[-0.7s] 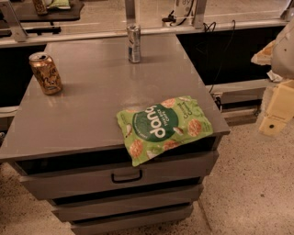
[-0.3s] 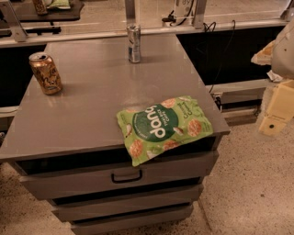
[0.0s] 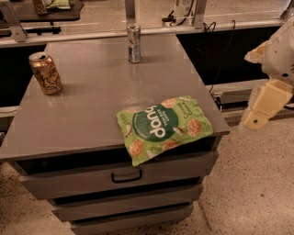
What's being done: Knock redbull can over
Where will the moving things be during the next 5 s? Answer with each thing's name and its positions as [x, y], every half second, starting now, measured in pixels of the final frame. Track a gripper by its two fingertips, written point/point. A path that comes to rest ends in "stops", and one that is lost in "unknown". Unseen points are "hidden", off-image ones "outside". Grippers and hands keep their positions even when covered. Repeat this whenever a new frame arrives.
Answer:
slim silver and blue Red Bull can: [134, 44] [134, 44] [134, 44] [134, 44] [134, 44] [134, 44] [134, 44] [134, 44] [121, 48] [105, 52] [102, 46]
robot gripper: [243, 128]/[246, 57] [203, 104]/[215, 45] [174, 81]/[191, 32] [154, 62]/[174, 21] [142, 51]/[162, 16] [133, 49]/[157, 19] [126, 51]/[149, 24] [119, 53]/[141, 27] [114, 53]/[132, 25] [113, 54]/[124, 22] [121, 57]/[130, 22]

